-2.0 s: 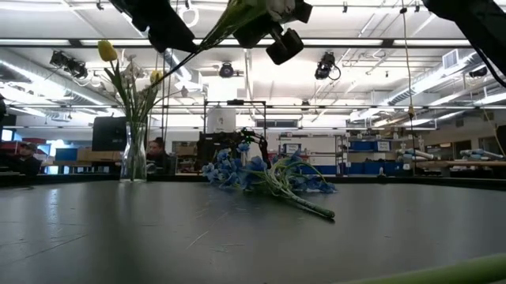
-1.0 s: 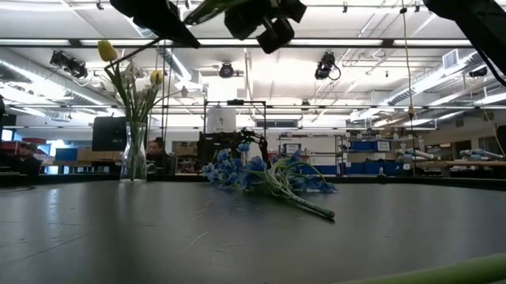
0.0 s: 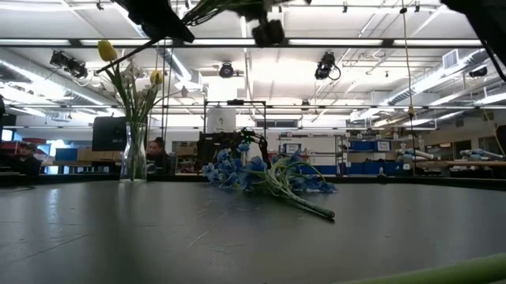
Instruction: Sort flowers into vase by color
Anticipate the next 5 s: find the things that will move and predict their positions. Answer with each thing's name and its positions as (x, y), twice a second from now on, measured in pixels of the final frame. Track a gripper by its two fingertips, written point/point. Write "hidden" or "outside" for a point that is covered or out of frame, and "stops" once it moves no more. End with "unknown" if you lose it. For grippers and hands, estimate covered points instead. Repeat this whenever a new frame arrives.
white flower bunch: (186, 20) (155, 18) (123, 16) (111, 15) (111, 15) (111, 15) (111, 15) (112, 15) (119, 15) (131, 15) (142, 16)

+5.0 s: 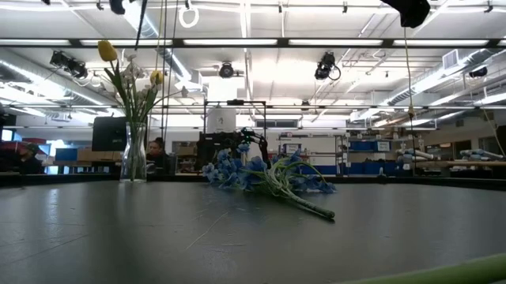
white flower bunch: (142, 16) (152, 32) (156, 38) (148, 32) (150, 33) (161, 37) (171, 42) (170, 44) (163, 45) stops
left gripper: outside (164, 31)/(153, 29) (158, 55)/(150, 54) (150, 47)/(142, 46) (152, 38)/(144, 36) (162, 48)/(154, 47) (172, 59)/(164, 57) (169, 68)/(161, 66) (161, 67)/(153, 65) stops

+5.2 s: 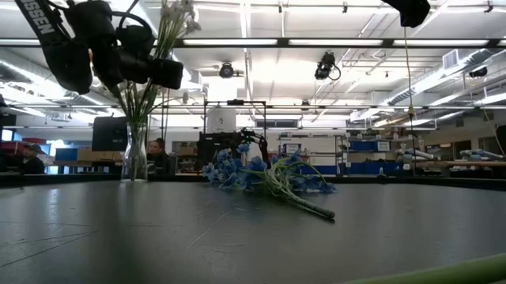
white flower bunch: (164, 49) (153, 47) (141, 45) (131, 39) (130, 35) (130, 41) (131, 52) (132, 63) (133, 62) (130, 65) (134, 73)
left gripper: (161, 69)/(153, 68) (152, 65)/(144, 64) (143, 61)/(135, 61) (135, 55)/(127, 55) (134, 52)/(126, 52) (134, 57)/(126, 57) (135, 62)/(127, 62) (135, 62)/(127, 61) (136, 54)/(128, 52) (133, 57)/(125, 55) (139, 73)/(130, 69)

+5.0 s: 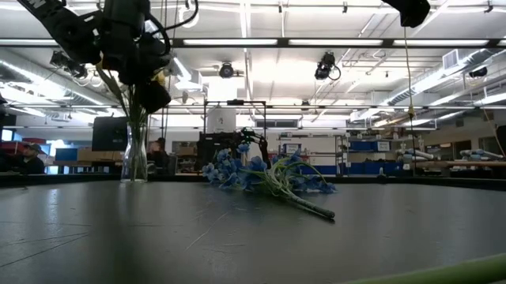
white flower bunch: (134, 73) (138, 74) (141, 76) (144, 77) (145, 80) (145, 83) stops
left gripper: (139, 73)/(130, 69) (143, 69)/(134, 66) (148, 65)/(138, 62) (152, 62)/(142, 58) (153, 67)/(144, 63) (155, 72)/(145, 68) (154, 70)/(144, 67) (152, 67)/(142, 64) stops

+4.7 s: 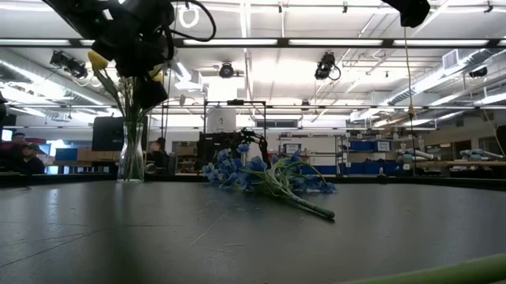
white flower bunch: (142, 84) (142, 84) (141, 84) (140, 84) (139, 84) (137, 84) (136, 84) (133, 84) (128, 82) (121, 81) (120, 80)
left gripper: (149, 68)/(139, 65) (149, 68)/(139, 65) (147, 70)/(137, 67) (146, 71)/(135, 68) (147, 76)/(133, 73) (152, 84)/(129, 83) (162, 100)/(133, 101) (179, 130)/(149, 133) (205, 84)/(188, 111) (200, 29)/(205, 72) (210, 20)/(216, 54)

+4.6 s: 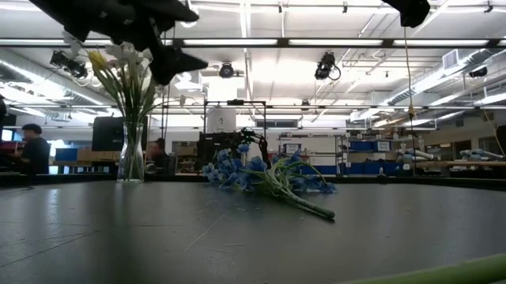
left gripper: (199, 17)/(208, 65) (213, 20)/(218, 52) (227, 23)/(228, 39) (227, 13)/(225, 16) (226, 5)/(221, 2) outside outside (157, 8)/(153, 4) (166, 18)/(163, 14) (172, 21)/(168, 17) (172, 22)/(169, 19)

